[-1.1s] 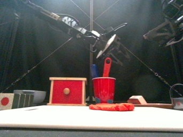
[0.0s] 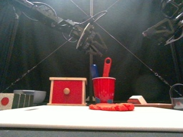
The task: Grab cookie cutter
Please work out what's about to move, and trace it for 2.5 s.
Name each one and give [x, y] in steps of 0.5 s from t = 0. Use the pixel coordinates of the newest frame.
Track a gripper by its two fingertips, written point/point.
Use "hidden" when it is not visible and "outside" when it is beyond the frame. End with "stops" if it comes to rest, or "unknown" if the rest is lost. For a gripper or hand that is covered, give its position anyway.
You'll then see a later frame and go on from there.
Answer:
left gripper: [107, 50]/[102, 55] [105, 47]/[101, 53] [95, 39]/[92, 47] [81, 37]/[80, 46] [75, 40]/[76, 50] [74, 45]/[75, 54]
right gripper: [143, 34]/[145, 36] [143, 34]/[145, 36] [141, 32]/[144, 35] [139, 33]/[142, 35] [144, 43]/[148, 45] [160, 53]/[161, 65]

